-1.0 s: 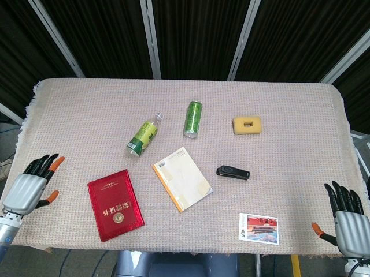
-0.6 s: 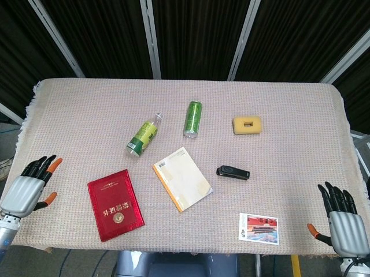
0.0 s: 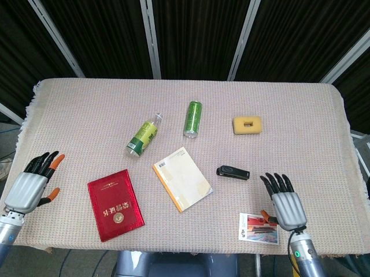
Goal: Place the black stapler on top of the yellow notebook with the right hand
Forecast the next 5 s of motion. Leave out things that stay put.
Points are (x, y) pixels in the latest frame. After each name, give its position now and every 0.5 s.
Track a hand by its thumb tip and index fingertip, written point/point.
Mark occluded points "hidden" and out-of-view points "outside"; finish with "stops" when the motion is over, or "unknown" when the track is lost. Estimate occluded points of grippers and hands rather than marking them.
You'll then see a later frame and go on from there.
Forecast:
black stapler: (233, 173) (233, 173) (233, 173) (233, 173) (232, 172) (232, 170) (228, 173) (197, 186) (185, 184) (183, 181) (183, 181)
left robot hand: (58, 189)/(64, 155) (56, 189)/(61, 155) (58, 186)/(63, 153) (59, 186)/(64, 153) (59, 185)/(64, 152) (58, 185)/(63, 152) (62, 186)/(68, 154) (59, 185)/(64, 152) (54, 183)/(57, 149) stops
right robot hand: (262, 211)/(261, 177) (243, 197)/(240, 167) (242, 185)/(239, 158) (238, 182)/(237, 163) (235, 178)/(236, 166) (234, 174)/(235, 165) (230, 178)/(232, 168) (199, 191)/(201, 181) (187, 188)/(188, 179) (184, 188)/(182, 173) (212, 188)/(209, 160)

